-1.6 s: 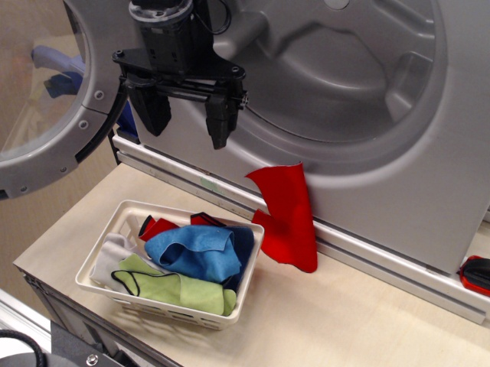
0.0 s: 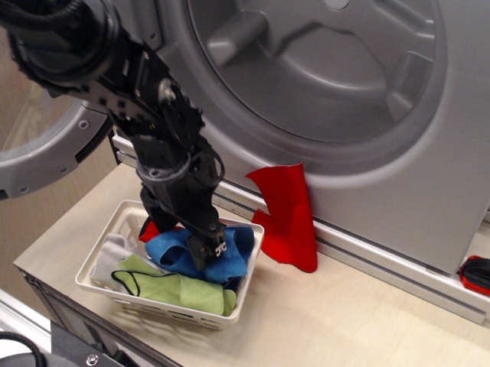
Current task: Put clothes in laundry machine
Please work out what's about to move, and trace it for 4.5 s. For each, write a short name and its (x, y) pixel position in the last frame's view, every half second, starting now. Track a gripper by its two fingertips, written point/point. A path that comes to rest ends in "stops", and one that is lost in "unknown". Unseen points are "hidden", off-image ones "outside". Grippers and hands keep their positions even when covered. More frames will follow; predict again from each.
light blue cloth: (198, 255) (190, 260) (185, 250) (184, 217) (182, 183) (217, 116) (276, 98) (316, 79) (332, 92) (337, 103)
dark blue cloth: (236, 251) (233, 257) (232, 243) (235, 202) (237, 161) (274, 92) (325, 65) (363, 47) (358, 86) (353, 108)
red cloth with black trim: (176, 232) (177, 241) (178, 232) (179, 195) (181, 159) (209, 93) (266, 75) (302, 67) (299, 84) (293, 98)
black robot gripper: (163, 233)/(201, 269) (175, 257)/(199, 279) (182, 256)/(196, 268) (182, 219)/(193, 226) (182, 182)/(189, 184) (214, 116)/(221, 119) (274, 94)/(281, 96) (318, 74)/(324, 76) (307, 69)/(337, 80) (289, 71)/(339, 88)

